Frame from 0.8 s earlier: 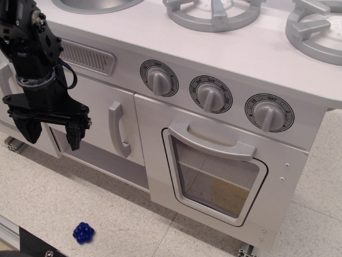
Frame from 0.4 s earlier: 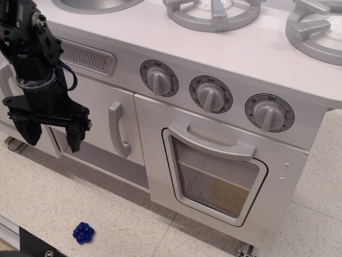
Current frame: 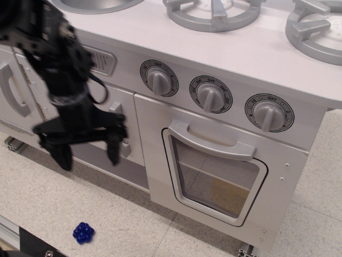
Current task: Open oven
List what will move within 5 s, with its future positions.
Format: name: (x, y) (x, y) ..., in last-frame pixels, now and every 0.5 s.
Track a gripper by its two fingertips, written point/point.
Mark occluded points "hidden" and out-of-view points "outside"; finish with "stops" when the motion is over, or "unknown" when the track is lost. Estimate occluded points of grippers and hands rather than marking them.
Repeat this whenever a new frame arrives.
white oven door with window and handle: (215, 175) (215, 175) (215, 175) (215, 175) (213, 181) (211, 189) (209, 197) (208, 205) (208, 207) (208, 207) (210, 217)
black robot gripper: (68, 170)/(114, 164) (128, 176)/(169, 155) (150, 170)/(182, 142) (169, 166)/(196, 136) (167, 175)/(197, 148) (158, 187)/(194, 162) (150, 199)/(190, 176) (106, 180)/(153, 167) (106, 151)/(151, 142) (115, 163)/(158, 156) (127, 202)/(167, 192)

